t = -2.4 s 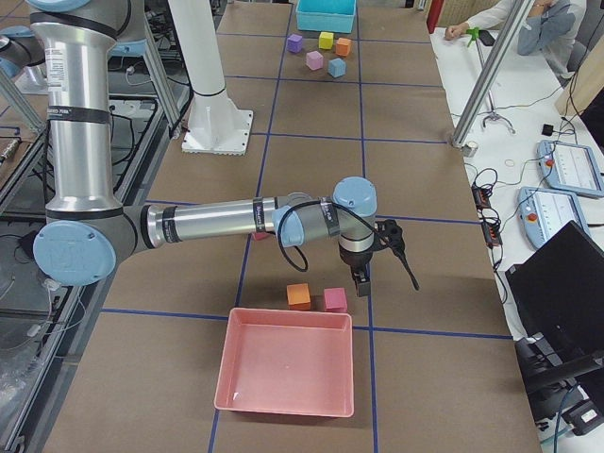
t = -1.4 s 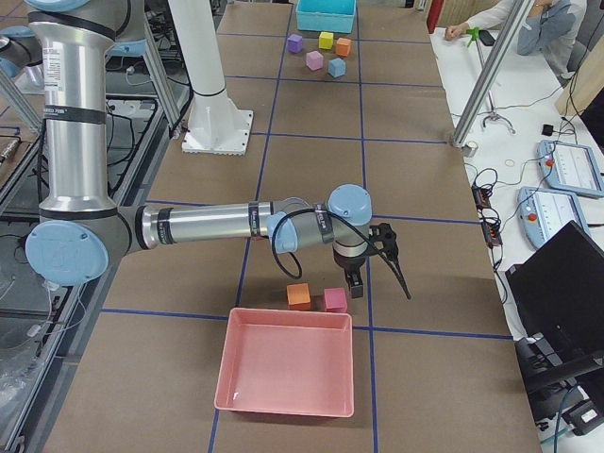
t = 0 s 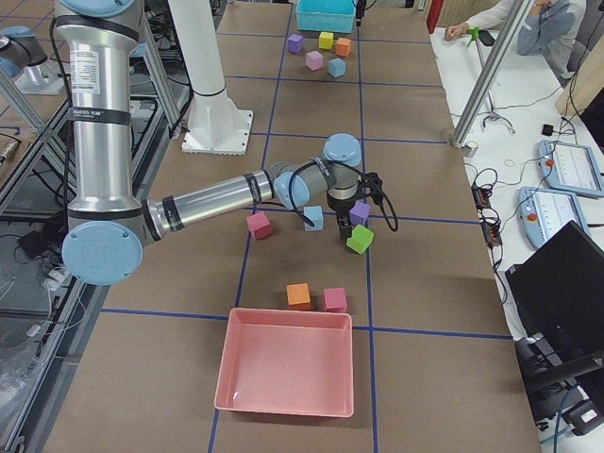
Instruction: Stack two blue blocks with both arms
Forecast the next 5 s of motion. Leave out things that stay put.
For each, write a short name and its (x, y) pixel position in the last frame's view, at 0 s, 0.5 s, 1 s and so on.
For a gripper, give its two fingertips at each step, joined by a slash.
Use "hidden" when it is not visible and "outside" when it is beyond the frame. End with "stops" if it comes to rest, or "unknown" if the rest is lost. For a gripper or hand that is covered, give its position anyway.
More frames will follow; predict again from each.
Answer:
robot's left gripper: (361, 15)/(357, 24) (358, 25)/(355, 33) (356, 28)/(353, 37) (351, 36)/(349, 45) (349, 39)/(346, 48) (349, 39)/(346, 48) (349, 39)/(346, 48) (349, 39)/(346, 48) (349, 39)/(346, 48) (348, 40)/(346, 49) (345, 44)/(345, 53)
robot's right gripper: (338, 211)/(344, 236) (336, 193)/(340, 216) (331, 189)/(330, 210) (328, 189)/(327, 211) (323, 197)/(322, 217) (319, 198)/(318, 218) (315, 200)/(315, 220) (313, 204)/(315, 224) (313, 206)/(315, 226) (315, 209)/(316, 223) (316, 206)/(318, 219)

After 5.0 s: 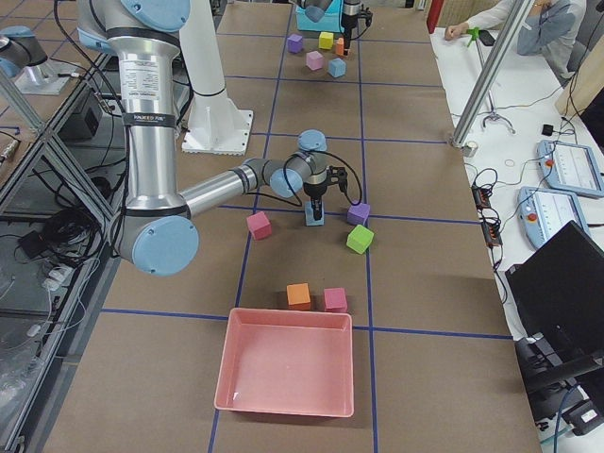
light blue block: (314, 213) (317, 190) (320, 168) (323, 147) (322, 139) (321, 131) (320, 129) (318, 132) stops
robot's left gripper: (345, 44)/(345, 53) (342, 46)/(343, 55) (340, 46)/(343, 55) (336, 50)/(342, 59) (334, 54)/(341, 63) (334, 56)/(341, 65) (335, 60)/(341, 67) (335, 62)/(341, 68) stops
robot's right gripper: (316, 206)/(318, 219) (320, 196)/(321, 208) (325, 169)/(326, 181) (324, 140)/(325, 151) (325, 124)/(324, 135) (325, 120)/(323, 130) (323, 122)/(321, 132) (319, 126)/(317, 135) (318, 133)/(316, 143) (320, 127)/(318, 137) (320, 125)/(318, 136)

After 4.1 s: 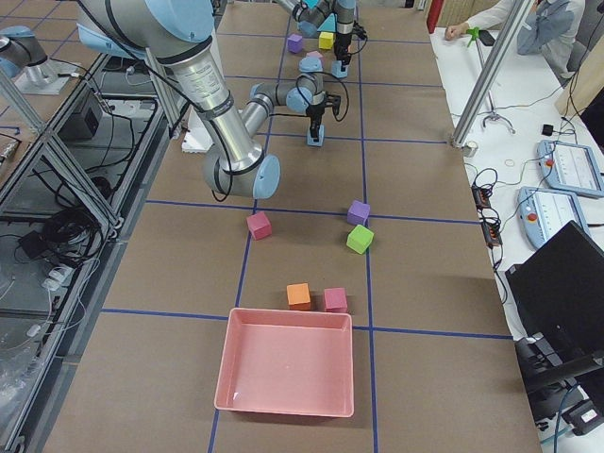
light blue block: (339, 69) (339, 69) (340, 69) hidden hidden hidden (349, 88) (342, 97) (332, 109) (327, 114) (323, 117)
robot's left gripper: (338, 64)/(342, 69) (338, 64)/(343, 69) (338, 63)/(343, 68) (338, 63)/(342, 68) (345, 63)/(348, 69) (355, 65)/(357, 71) (353, 81)/(354, 87) (344, 98)/(344, 105) (335, 108)/(335, 115) (329, 111)/(329, 119) (327, 113)/(326, 120)
robot's right gripper: (318, 131)/(316, 141) (320, 126)/(318, 137) (320, 123)/(318, 136) (327, 113)/(324, 129) (342, 129)/(341, 145) (348, 147)/(348, 165) (349, 168)/(349, 189) (350, 178)/(351, 199) stops

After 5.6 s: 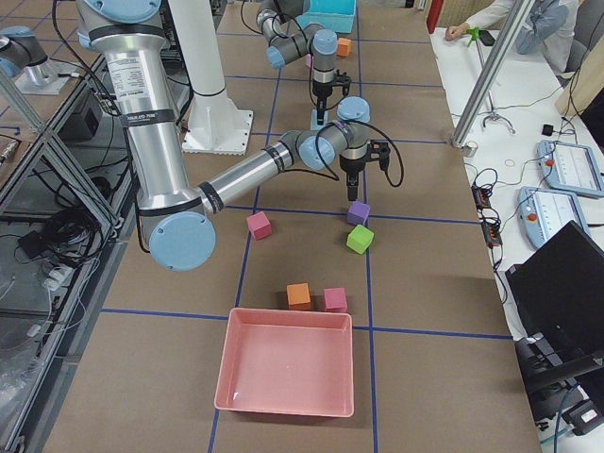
robot's left gripper: (321, 116)/(320, 123) (321, 115)/(320, 124) (322, 107)/(320, 120) (343, 89)/(340, 100) (370, 50)/(367, 60) (381, 6)/(376, 15) outside outside outside outside outside
robot's right gripper: (352, 178)/(352, 199) (352, 178)/(352, 199) (353, 176)/(353, 197) (353, 174)/(354, 196) (365, 190)/(369, 213) (366, 223)/(369, 250) (360, 233)/(361, 262) (350, 247)/(349, 277) (334, 262)/(336, 293) (333, 266)/(334, 297) (337, 268)/(339, 299)

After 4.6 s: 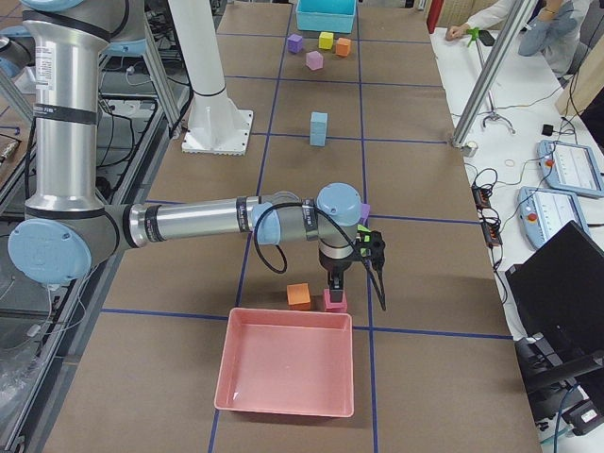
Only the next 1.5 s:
robot's left gripper: outside outside outside/(346, 0) outside

